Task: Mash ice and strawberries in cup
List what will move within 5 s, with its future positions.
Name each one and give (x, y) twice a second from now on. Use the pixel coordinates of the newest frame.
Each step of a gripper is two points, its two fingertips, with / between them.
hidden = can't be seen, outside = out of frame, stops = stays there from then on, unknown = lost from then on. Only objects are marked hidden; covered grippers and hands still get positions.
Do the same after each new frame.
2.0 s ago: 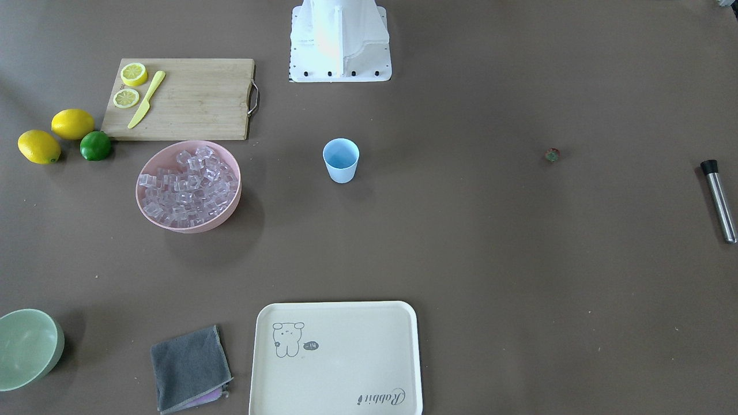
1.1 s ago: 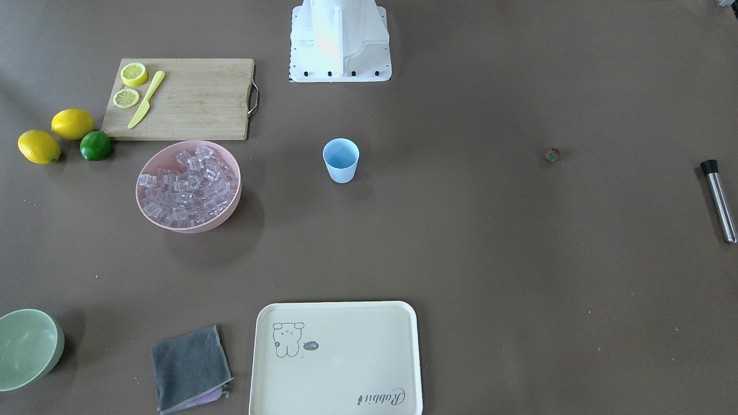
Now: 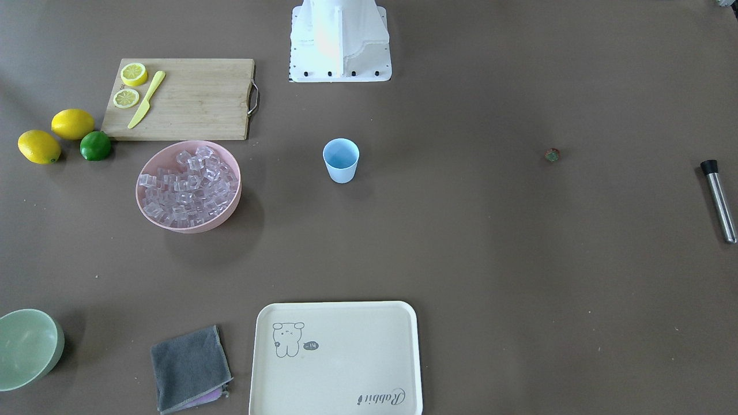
robot's right gripper: outside outside outside outside (6, 160)/outside (101, 165)/(48, 170) (163, 164)/(113, 165) (188, 171)/(143, 170) (195, 178)/(150, 174) (192, 179)/(151, 174) (198, 180)/(158, 175)

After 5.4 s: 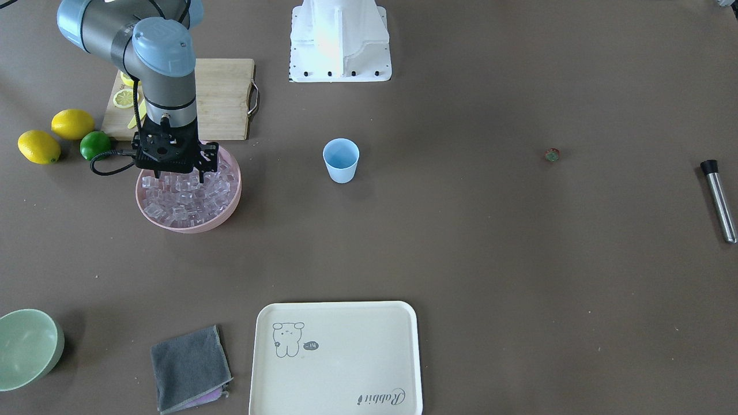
clear ice cube: (184, 183) (184, 183) (184, 183) (184, 183) (184, 184) (186, 184) (191, 179) (196, 175) (228, 167) (275, 156) (316, 147)
robot's right gripper: (202, 180)/(161, 176) (201, 185)/(163, 181) (203, 190)/(164, 186) (204, 189)/(168, 185) (199, 189)/(172, 186) (195, 191)/(172, 188) (189, 192)/(165, 189) (202, 184)/(177, 183) (249, 171)/(223, 173) (301, 153)/(277, 159) (331, 147)/(311, 155)

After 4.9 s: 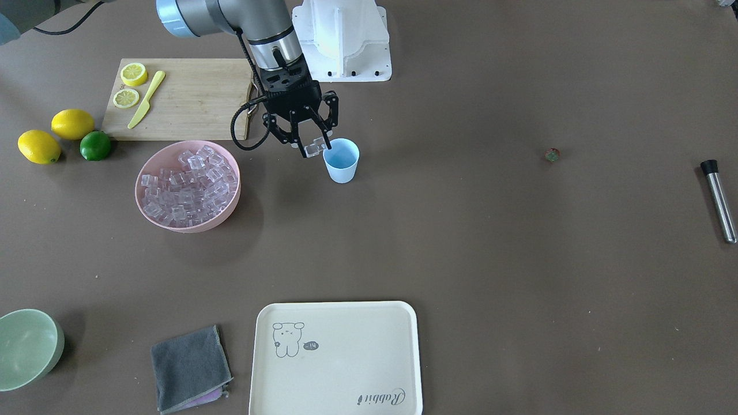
clear ice cube: (315, 146) (325, 147) (336, 148) (341, 149) (340, 151) (342, 149) (343, 148) hidden hidden hidden hidden
robot's right gripper: (329, 148)/(308, 156) (350, 142)/(330, 150) (355, 145)/(336, 153) (354, 150)/(334, 159) (352, 152)/(333, 160) (355, 148)/(336, 157) (356, 147)/(337, 157) (361, 143)/(331, 158) (357, 137)/(318, 158) (308, 151)/(263, 172) (240, 168)/(191, 185)

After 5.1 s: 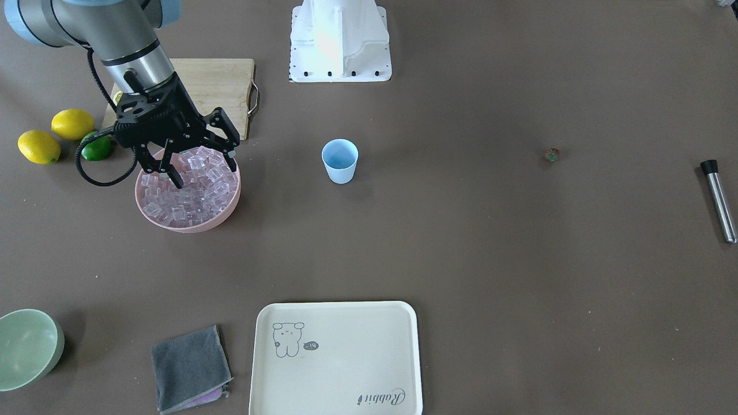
robot's right gripper: (232, 170)/(183, 186) (193, 176)/(144, 186) (196, 180)/(148, 185) (206, 179)/(160, 184) (204, 190)/(159, 193) (202, 197)/(160, 198) (194, 200)/(177, 201) (193, 200)/(179, 200) (181, 200)/(179, 200) (175, 200)/(175, 200) (191, 200)/(165, 201)

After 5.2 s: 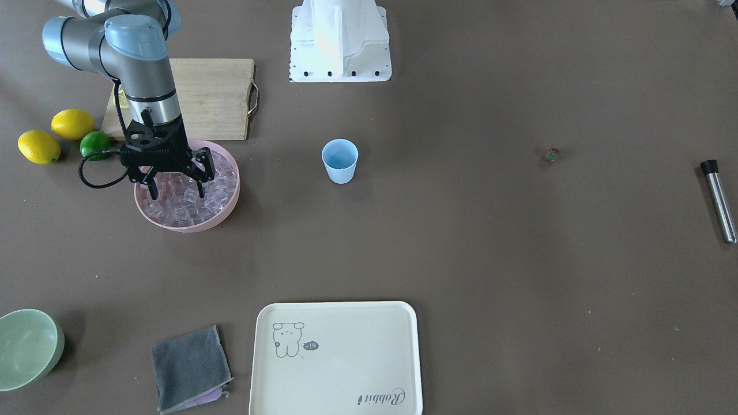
clear ice cube: (189, 197) (188, 197) (187, 196) (186, 195) (189, 192) (202, 187) (215, 182) (241, 174) (270, 165) (290, 162) (302, 163)
robot's right gripper: (201, 197)/(160, 199) (204, 197)/(161, 198) (195, 199)/(175, 199) (198, 195)/(184, 194) (194, 192)/(179, 192) (201, 186)/(186, 186) (222, 183)/(206, 184) (252, 173)/(235, 176) (281, 160)/(265, 164) (298, 157)/(283, 162) (307, 159)/(293, 164)

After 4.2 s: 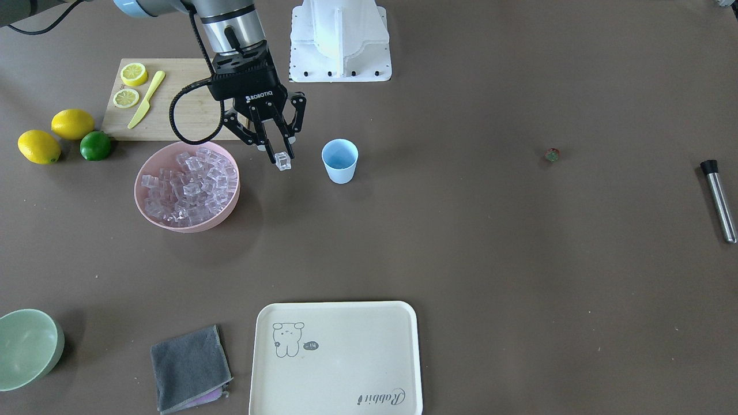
clear ice cube: (283, 161) (295, 163) (308, 164) (317, 159) (326, 155) (332, 152) (334, 150) hidden hidden hidden hidden
robot's right gripper: (290, 158)/(275, 162) (302, 157)/(288, 161) (316, 160)/(302, 165) (332, 156)/(319, 161) (336, 154)/(323, 159) (341, 148)/(328, 154) (342, 146)/(330, 152) (342, 145)/(331, 151) (345, 144)/(333, 150) (355, 135)/(320, 154) (332, 153)/(290, 176)

